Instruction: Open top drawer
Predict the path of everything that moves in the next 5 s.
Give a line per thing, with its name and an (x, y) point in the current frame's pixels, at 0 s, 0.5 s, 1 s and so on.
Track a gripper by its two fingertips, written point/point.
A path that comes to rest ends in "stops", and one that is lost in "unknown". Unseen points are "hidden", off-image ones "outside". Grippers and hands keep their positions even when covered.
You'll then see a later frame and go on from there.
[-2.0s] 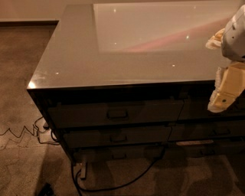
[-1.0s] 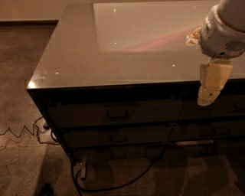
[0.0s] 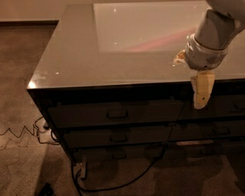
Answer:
robot gripper: (174, 63)/(198, 107) (177, 73)/(200, 116) (179, 81)/(202, 124) (179, 89)/(202, 133) (178, 100)/(200, 145) (176, 106)/(197, 151) (172, 103)/(194, 148) (170, 104)/(192, 150) (161, 108)/(183, 155) (153, 107)/(175, 154) (147, 105)/(168, 149)

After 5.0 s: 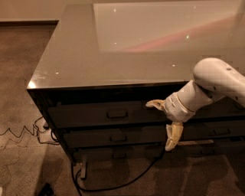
robot gripper: (147, 105)/(168, 149) (145, 103)/(165, 145) (145, 100)/(164, 142) (145, 100)/(160, 143) (141, 100)/(155, 145) (142, 103)/(154, 148) (142, 104)/(152, 149) (141, 100)/(149, 143) (140, 96)/(147, 139) (138, 96)/(144, 137) (139, 93)/(143, 132)

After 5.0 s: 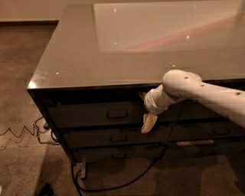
dark gray drawer: (116, 113) (116, 114) (116, 117) (116, 120) (116, 121) (116, 120) (116, 117) (116, 115) stops
robot gripper: (139, 93)/(143, 132) (142, 98)/(144, 127) (143, 103)/(145, 124) (144, 108)/(145, 124) (146, 109)/(146, 126) (144, 109)/(145, 124) (140, 102)/(142, 121) (139, 99)/(149, 144) (137, 101)/(147, 146) (136, 103)/(145, 147) (135, 102)/(142, 144)

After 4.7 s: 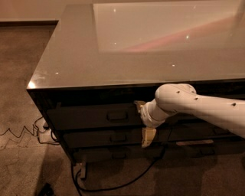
dark gray drawer: (116, 115) (116, 115) (116, 115) (116, 117) (116, 118) (116, 119) (116, 120) (116, 122) (116, 122) (116, 123) (117, 125)
green chip bag: hidden hidden hidden (117, 94) (117, 94) (117, 96) (117, 97) (118, 99) (118, 99) (118, 100) (118, 103)
robot gripper: (135, 102)/(144, 146) (134, 102)/(141, 142) (135, 102)/(140, 136) (136, 104)/(139, 128) (137, 105)/(138, 124) (137, 106)/(139, 122) (137, 109)/(140, 127) (137, 107)/(143, 137) (136, 107)/(144, 144) (136, 113)/(142, 146) (137, 118)/(141, 139)

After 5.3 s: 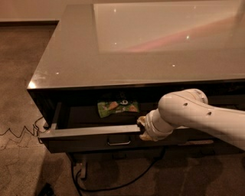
dark gray drawer: (117, 127) (117, 129) (117, 131) (117, 133) (118, 135) stops
green chip bag: (118, 105) (118, 107) (119, 109) (119, 112) (119, 114) stops
robot gripper: (138, 122)/(140, 137) (139, 125)/(142, 139) (142, 132)/(144, 143) (148, 132)/(152, 167) (150, 128)/(158, 184) (151, 127)/(159, 182) (152, 121)/(160, 176) (152, 121)/(160, 175) (153, 119)/(161, 173) (152, 117)/(158, 165) (150, 123)/(153, 149)

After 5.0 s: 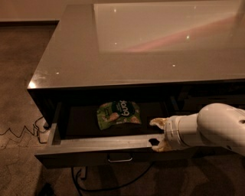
dark gray drawer: (118, 135) (118, 135) (118, 135) (118, 135) (118, 135) (118, 139) (118, 144) (119, 149) (119, 150) stops
green chip bag: (119, 114) (119, 114) (119, 114) (119, 114) (119, 114) (119, 119) (120, 125) (120, 133) (120, 135) (121, 137) (121, 137)
robot gripper: (150, 123)/(153, 149) (150, 129)/(151, 136) (147, 122)/(147, 127) (144, 124)/(144, 129) (142, 130)/(144, 134) (146, 136)/(147, 140) (150, 143)/(151, 148) (157, 155)/(158, 160) (158, 158)/(159, 163) stops

